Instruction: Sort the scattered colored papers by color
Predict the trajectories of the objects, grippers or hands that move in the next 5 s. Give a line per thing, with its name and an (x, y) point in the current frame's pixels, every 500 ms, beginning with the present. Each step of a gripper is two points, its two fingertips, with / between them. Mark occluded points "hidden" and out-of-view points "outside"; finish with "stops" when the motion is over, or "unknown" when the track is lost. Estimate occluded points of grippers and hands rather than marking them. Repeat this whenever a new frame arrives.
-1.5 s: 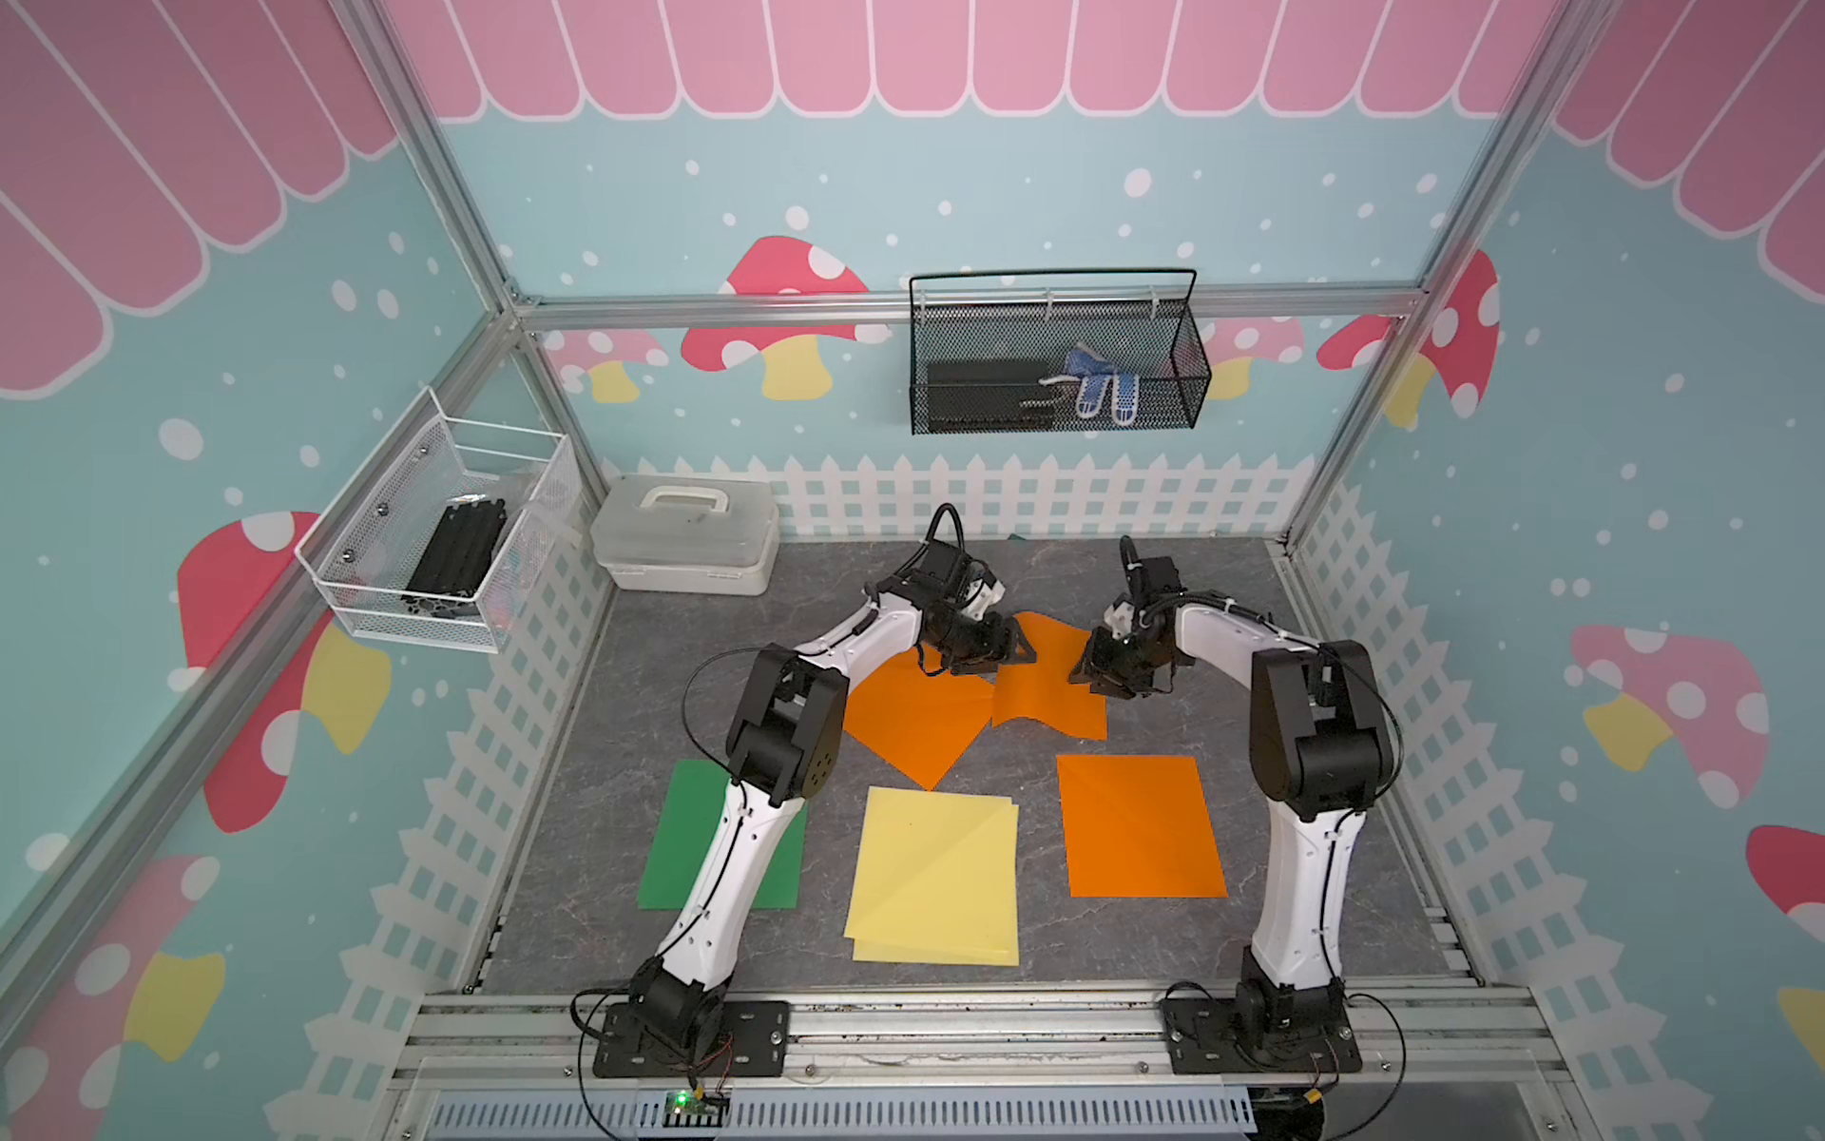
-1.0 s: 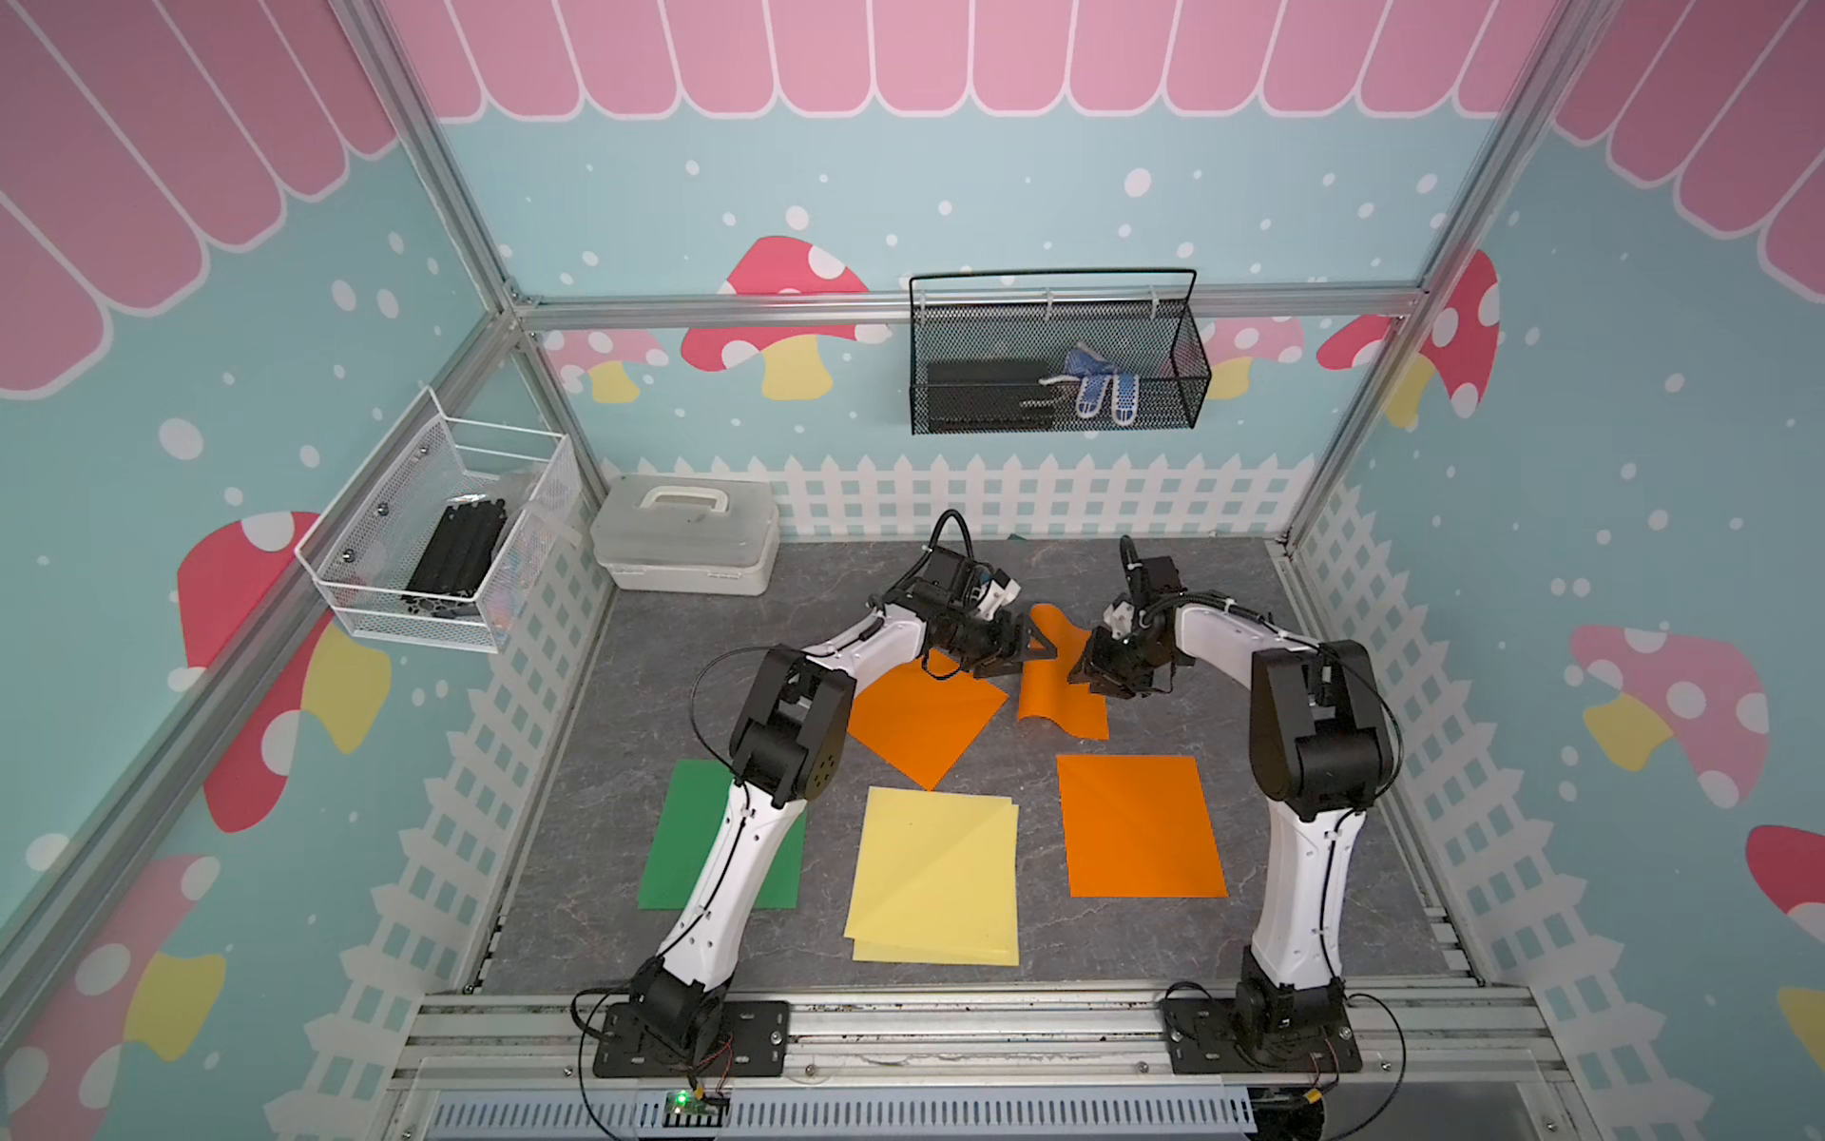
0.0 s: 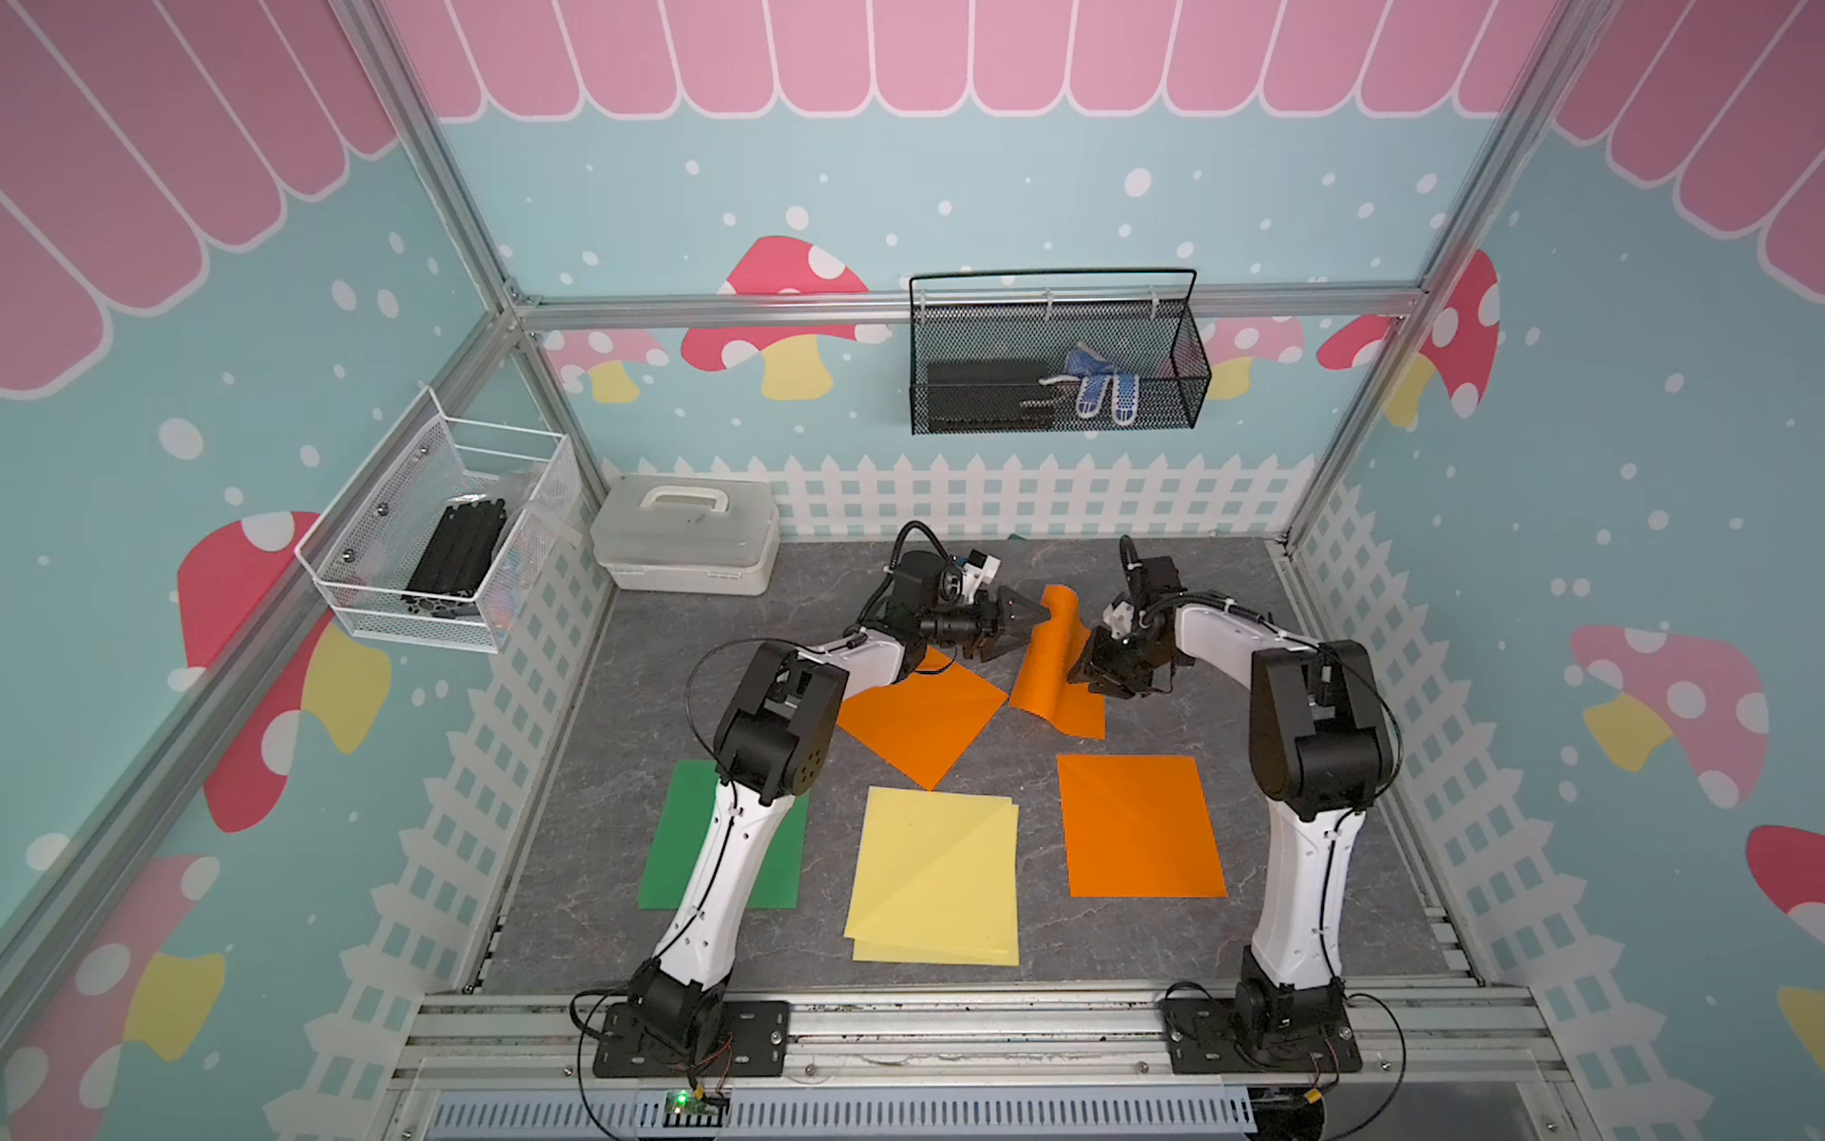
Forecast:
robot's left gripper: (1030, 638)/(1048, 616) (1021, 655)/(1045, 634) (1020, 669)/(1049, 650) (1039, 673)/(1063, 651) (1039, 660)/(1055, 634) (1042, 670)/(1065, 649) (1046, 674)/(1069, 653) (1045, 662)/(1061, 638) (1045, 656)/(1059, 632) (1051, 648)/(1064, 624) (1058, 633)/(1063, 609)

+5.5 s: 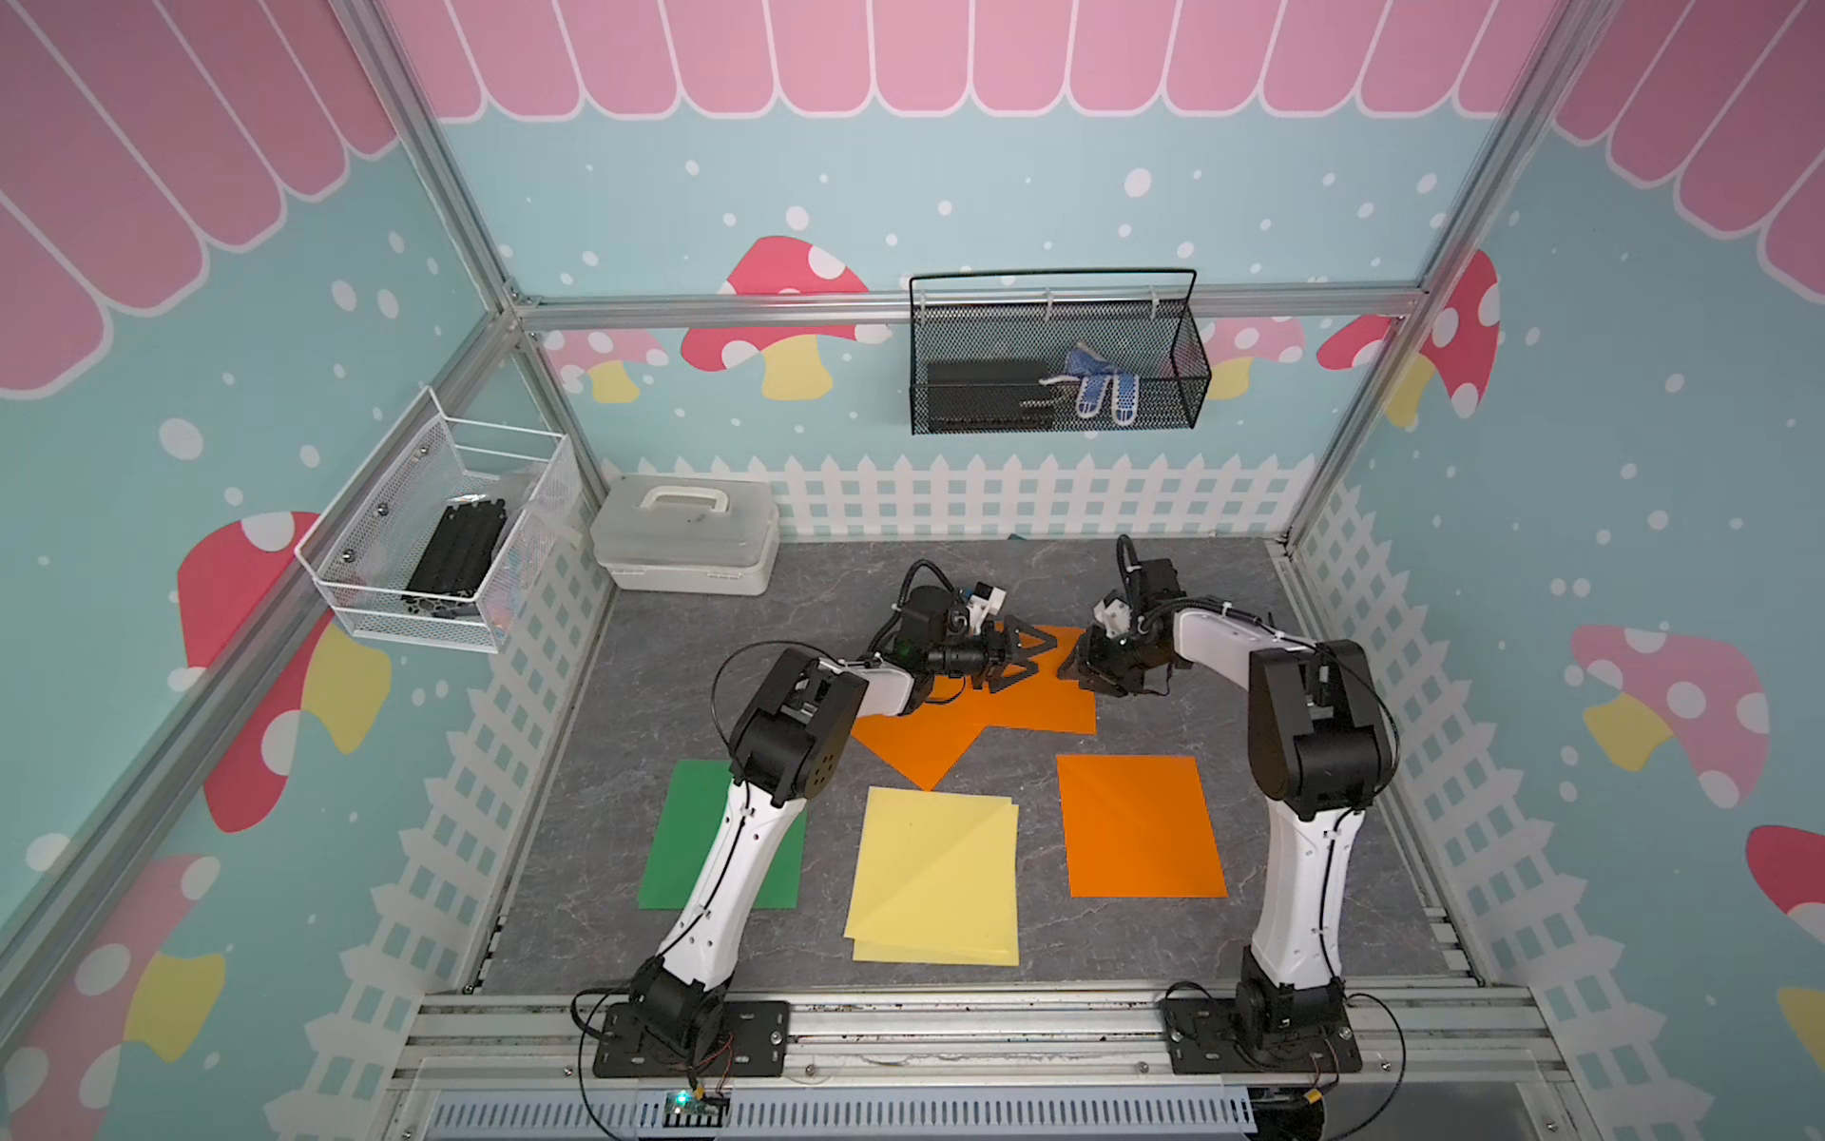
robot's left gripper: (1037, 667)/(1054, 643) (1003, 632)/(1022, 608) (998, 666)/(1036, 651) (990, 683)/(1031, 668) (996, 679)/(1035, 663) (1002, 677)/(1040, 659) (1003, 676)/(1041, 658) (1005, 675)/(1042, 657) (984, 665)/(1020, 645) stops
robot's right gripper: (1060, 675)/(1079, 685) (1061, 675)/(1081, 686) (1084, 675)/(1110, 688) (1086, 720)/(1109, 739) (1070, 697)/(1089, 718) (1059, 674)/(1076, 694) (1069, 674)/(1089, 694) (1083, 676)/(1106, 695) (1099, 686)/(1127, 702) (1092, 685)/(1119, 701) (1073, 680)/(1099, 695)

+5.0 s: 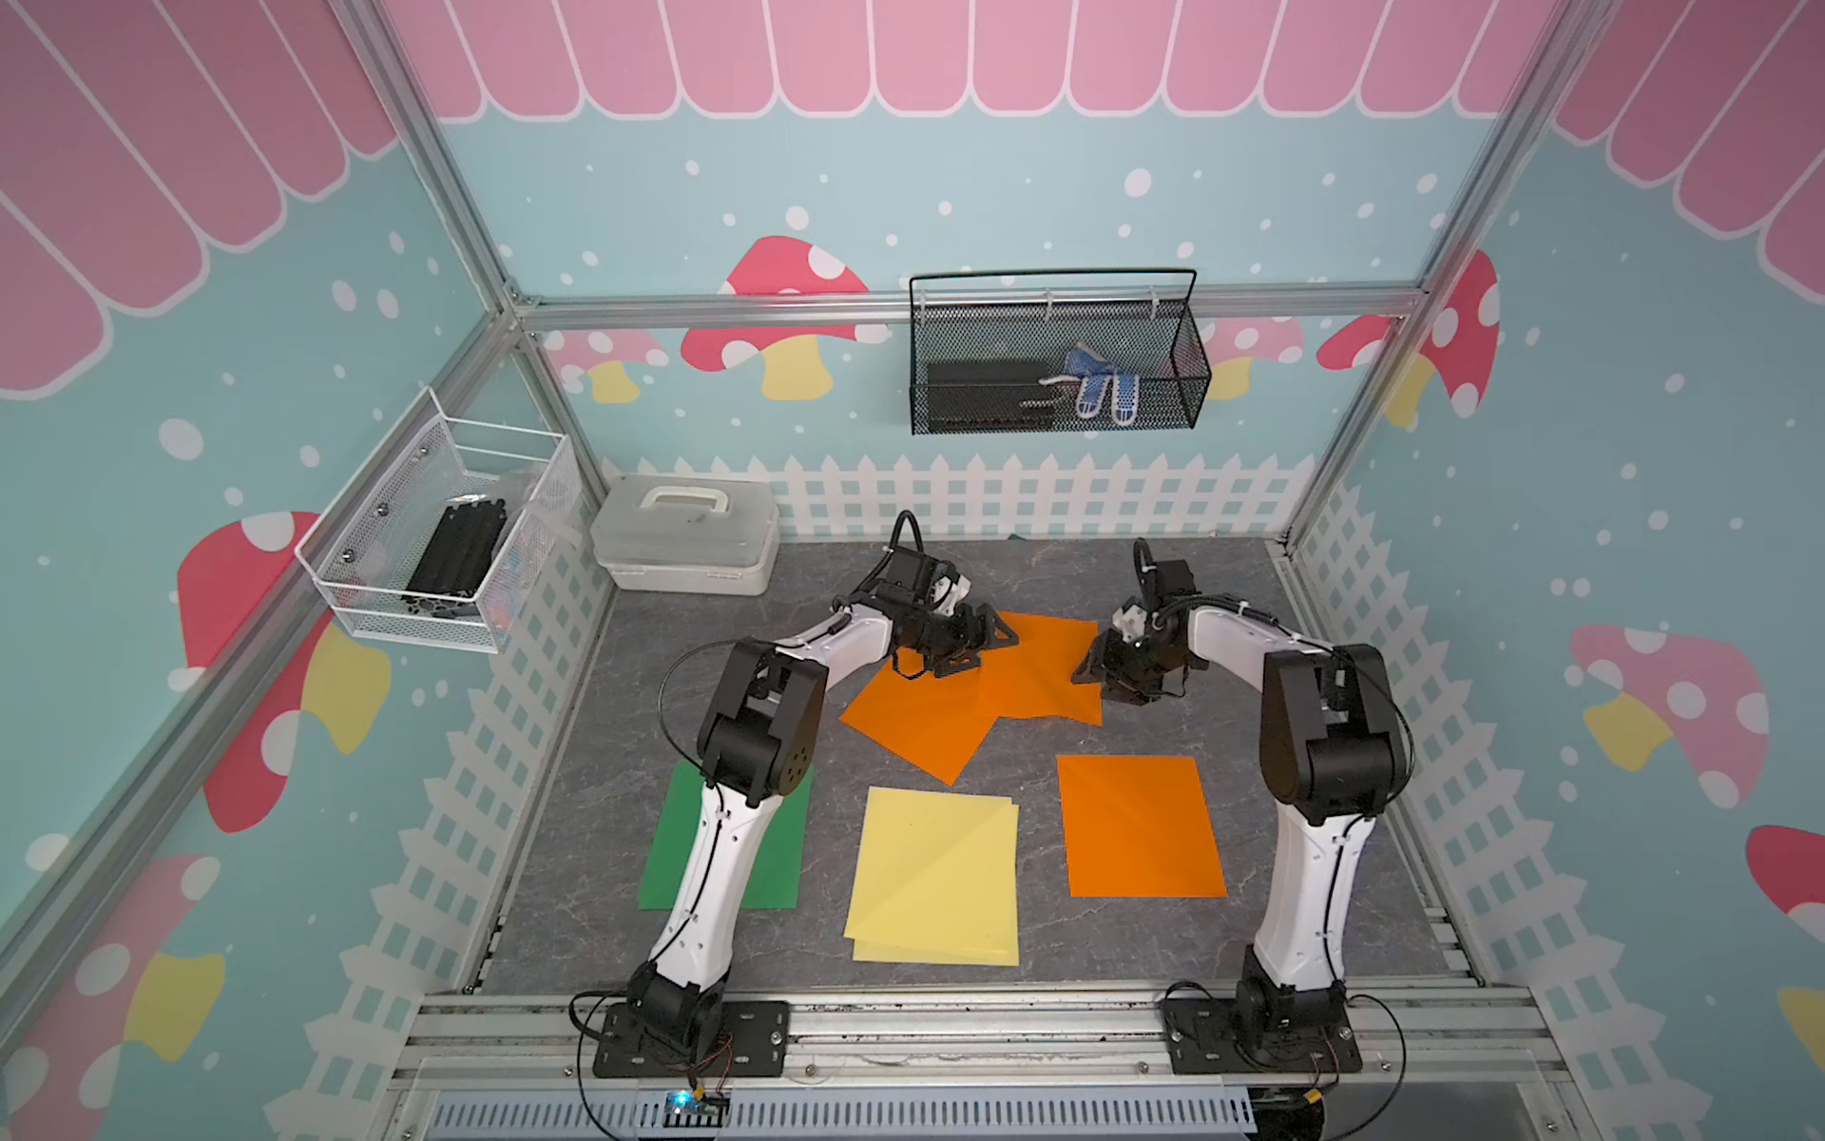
robot's right gripper: (1073, 680)/(1099, 695) (1054, 678)/(1074, 690) (1054, 679)/(1072, 691) (1053, 679)/(1073, 691) (1056, 683)/(1081, 698) (1080, 684)/(1107, 704) (1084, 688)/(1110, 709) (1074, 681)/(1096, 705) (1073, 678)/(1093, 703) (1074, 695)/(1090, 721) (1073, 710)/(1092, 737)

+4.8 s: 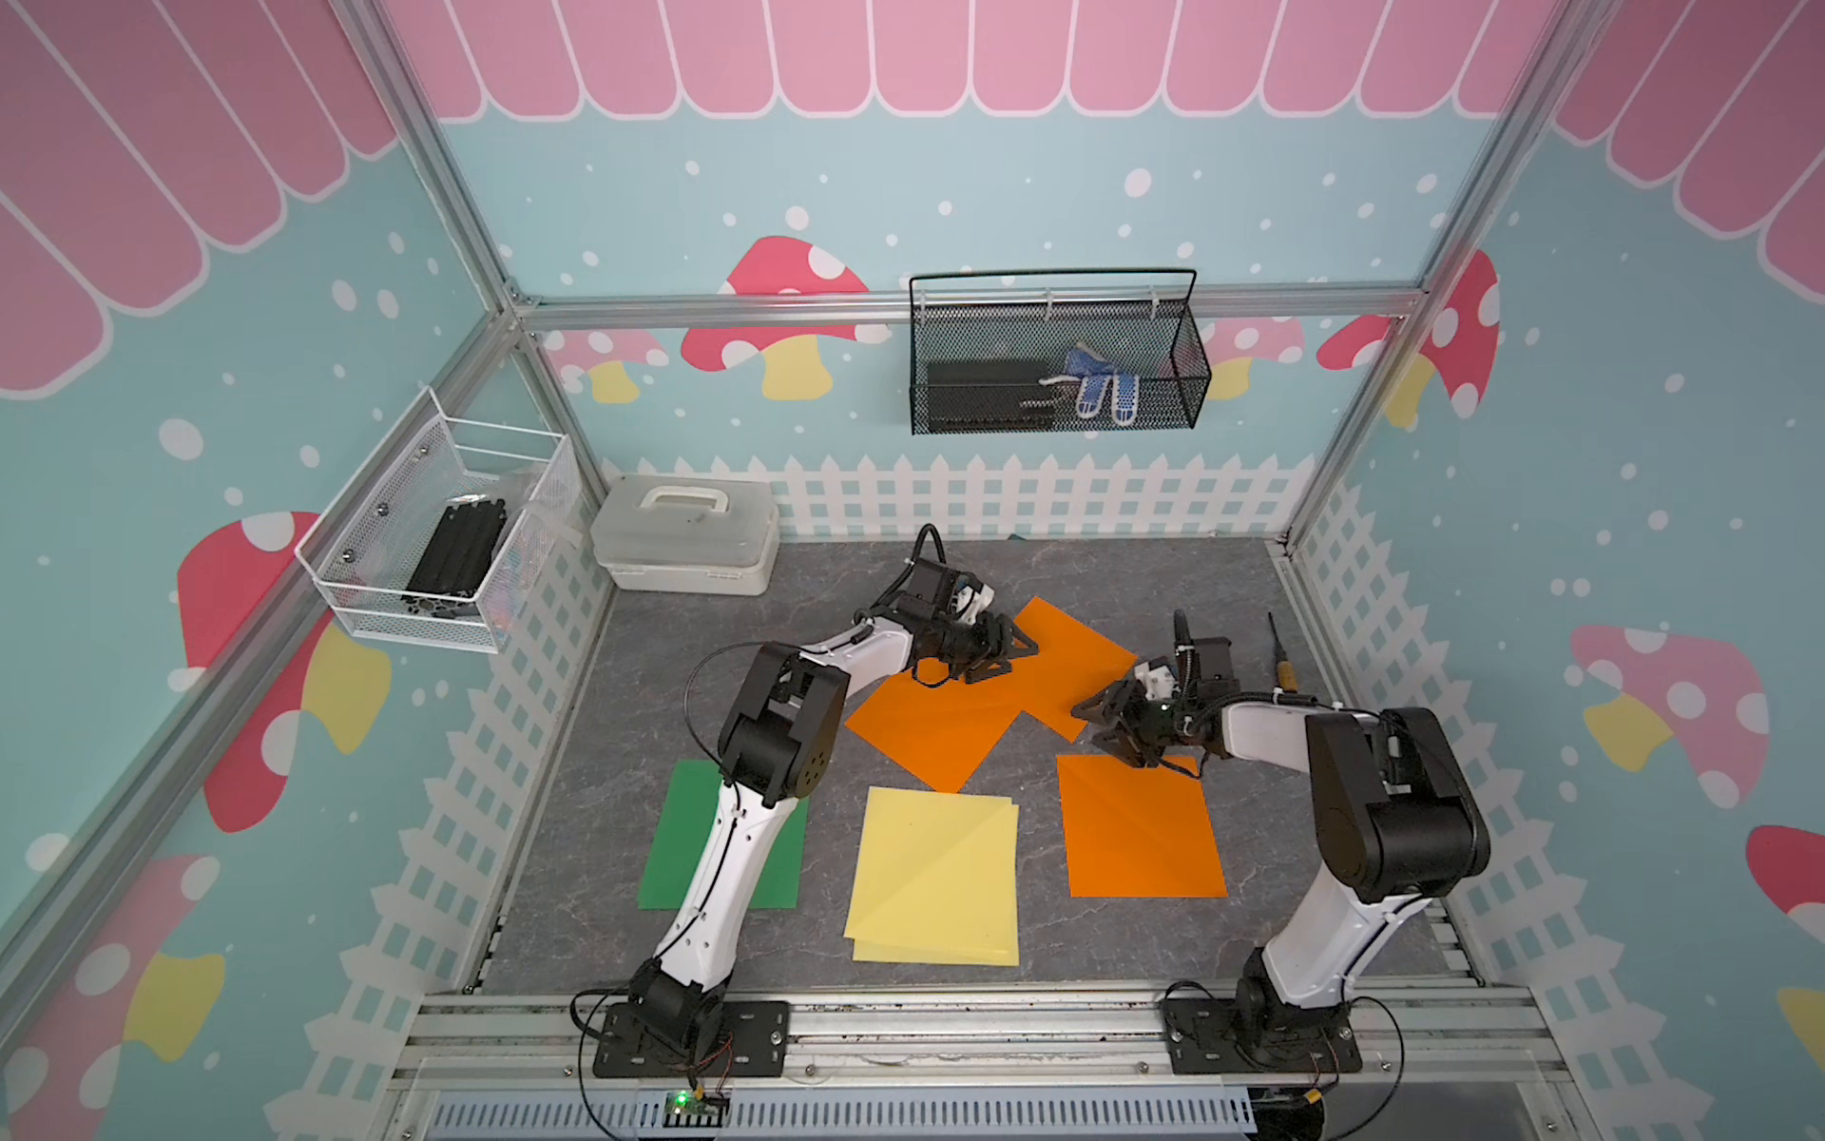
orange paper sheet: (1061, 665) (1045, 655) (1029, 645) (1038, 642) (1055, 653) (1058, 650) (1061, 648) (1064, 645) (1046, 648) (1024, 651) (1015, 653)
robot's right gripper: (1074, 711)/(1092, 739) (1066, 686)/(1084, 713) (1058, 660)/(1074, 686) (1065, 672)/(1082, 698) (1085, 685)/(1104, 714) (1070, 696)/(1083, 728) (1058, 678)/(1065, 712) (1060, 676)/(1066, 711) (1070, 662)/(1078, 696) (1062, 643)/(1072, 670) (1057, 643)/(1073, 668)

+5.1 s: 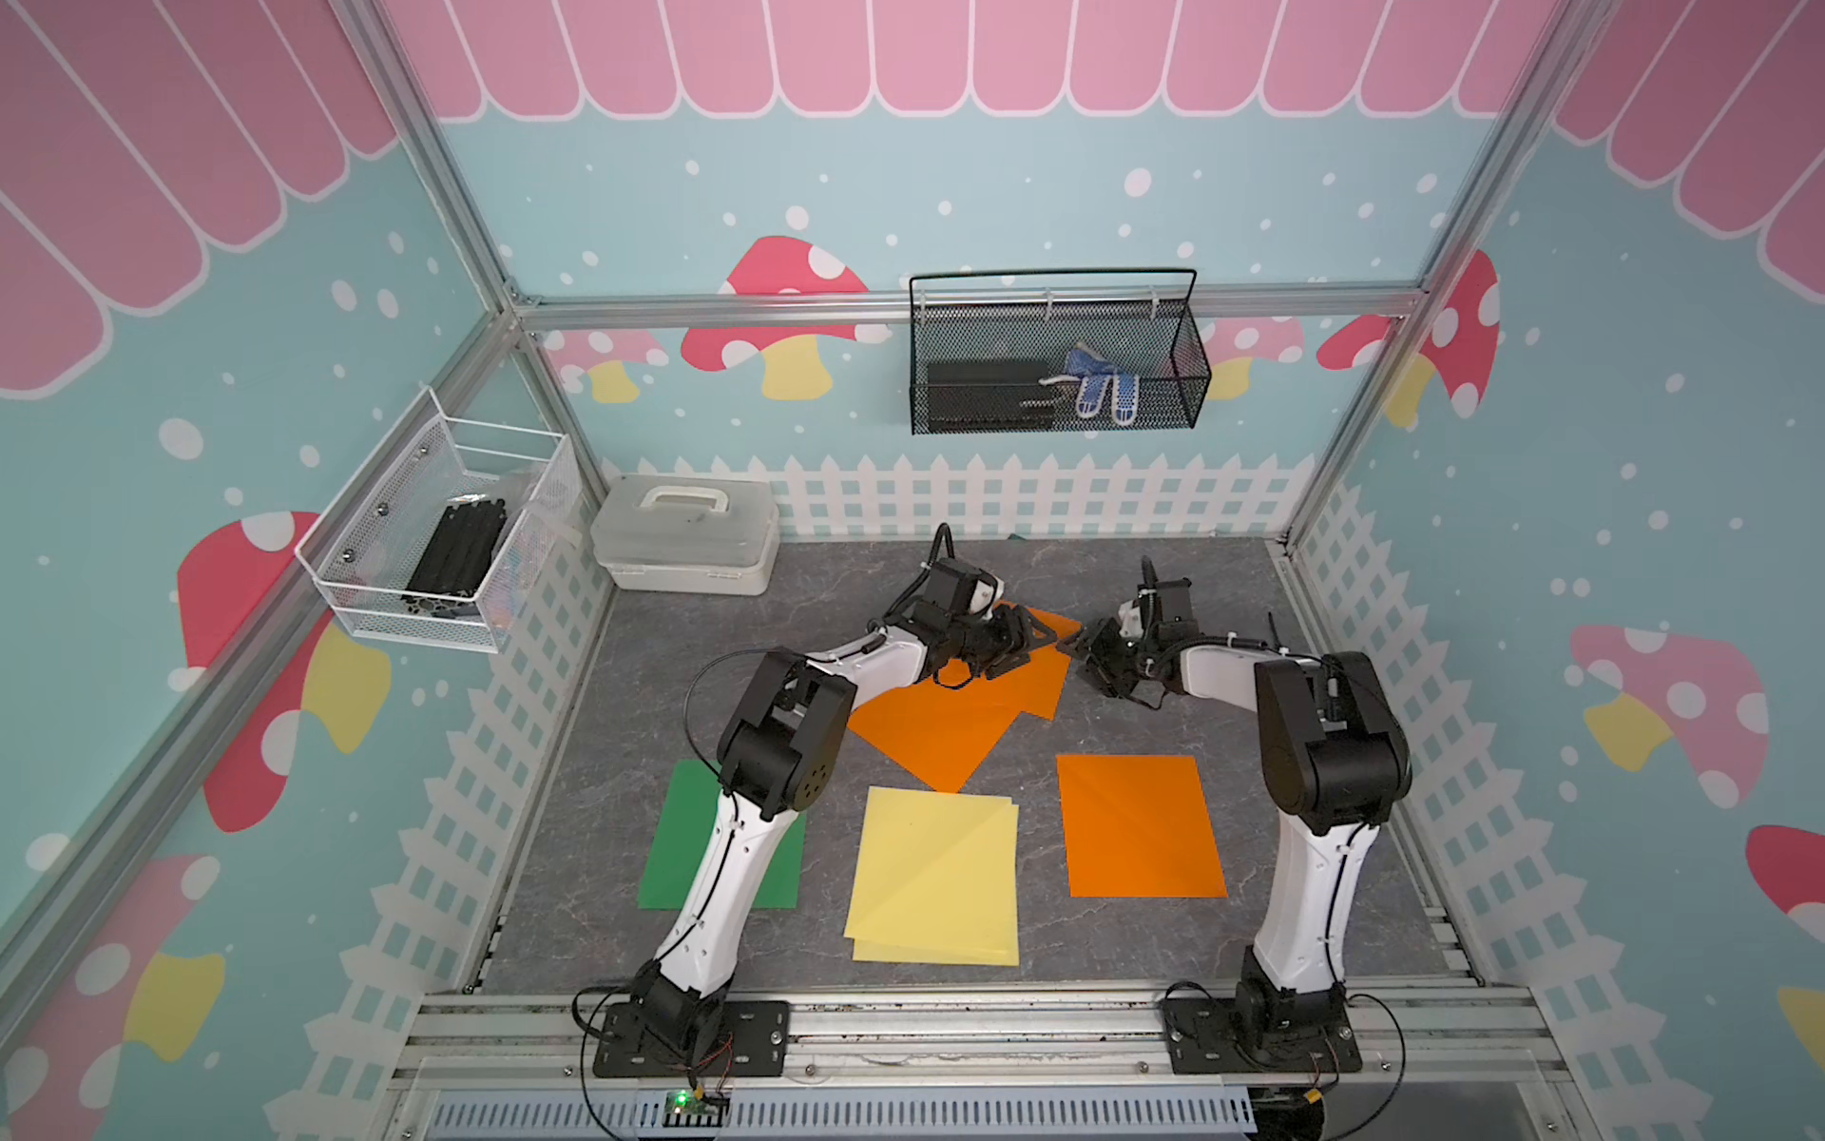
orange paper sheet: (1015, 653) (1009, 653) (1009, 653) (1004, 644) (1001, 640) (1002, 640) (1005, 636) (1005, 632) stops
robot's left gripper: (1029, 656)/(1054, 636) (956, 643)/(981, 622) (965, 651)/(991, 631) (966, 651)/(992, 632) (972, 652)/(997, 634) (962, 646)/(988, 626) (947, 624)/(971, 604) (946, 623)/(963, 600) (940, 636)/(952, 612) (919, 620)/(935, 599) (936, 645)/(949, 621)
robot's right gripper: (1059, 645)/(1077, 669) (1054, 649)/(1076, 670) (1050, 647)/(1073, 664) (1038, 643)/(1057, 662) (1030, 640)/(1042, 657) (1034, 650)/(1045, 663) (1037, 656)/(1045, 667) (1039, 617)/(1047, 628) stops

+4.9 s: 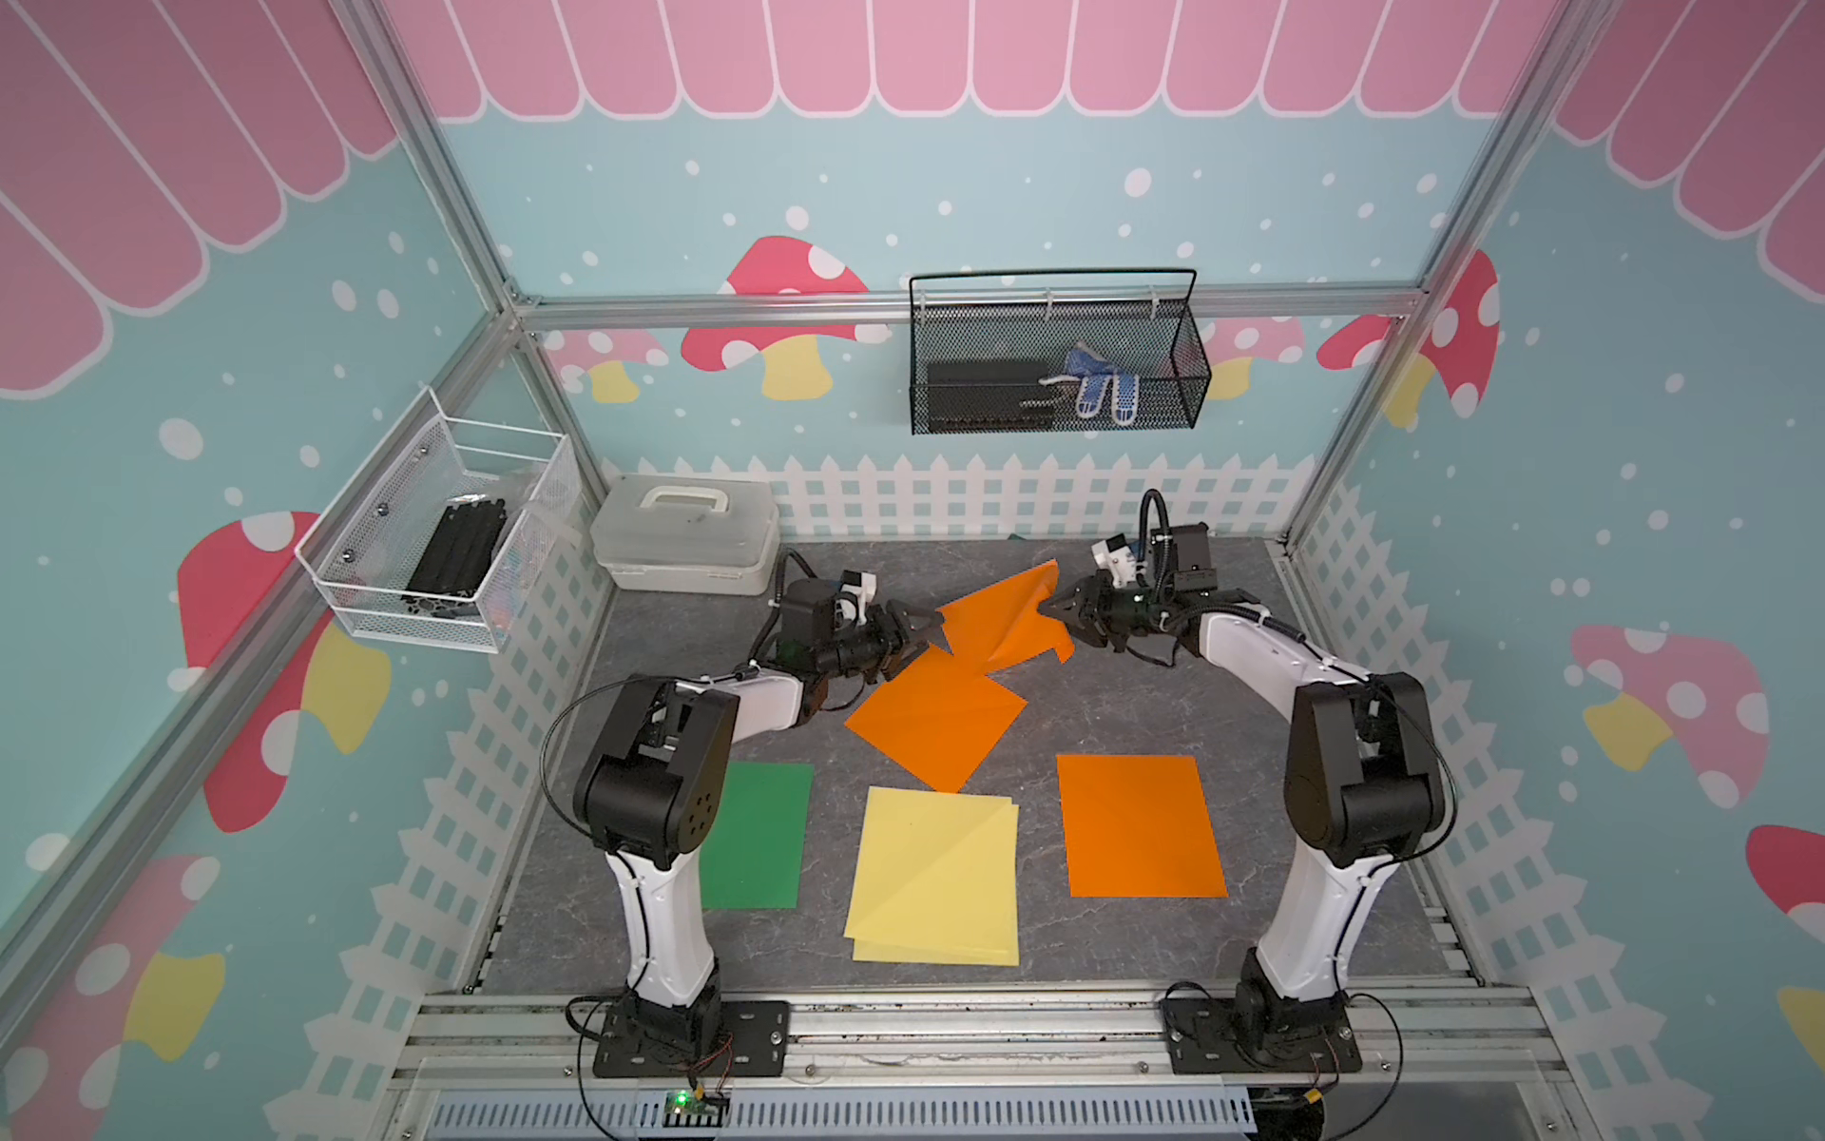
orange paper sheet: (1004, 619) (995, 619) (987, 619) (984, 614) (984, 621) (1093, 669) (1178, 760) (1172, 785) (1162, 800) (1152, 809) (1145, 811)
robot's left gripper: (928, 642)/(942, 619) (949, 637)/(957, 614) (959, 621)/(960, 615) (962, 619)/(962, 618) (983, 616)/(984, 614) (1108, 638)/(1108, 638) (1158, 744)/(1159, 743) (1139, 771)/(1140, 770) (1121, 788)/(1122, 787) (1106, 798)/(1107, 798) (1099, 801)/(1106, 794)
robot's right gripper: (1040, 607)/(1048, 618) (1033, 607)/(1041, 618) (1028, 607)/(1037, 618) (1025, 597)/(1043, 620) (1103, 602)/(1147, 621) (1156, 624)/(1209, 641) (1172, 633)/(1228, 652) (1170, 654)/(1226, 673) stops

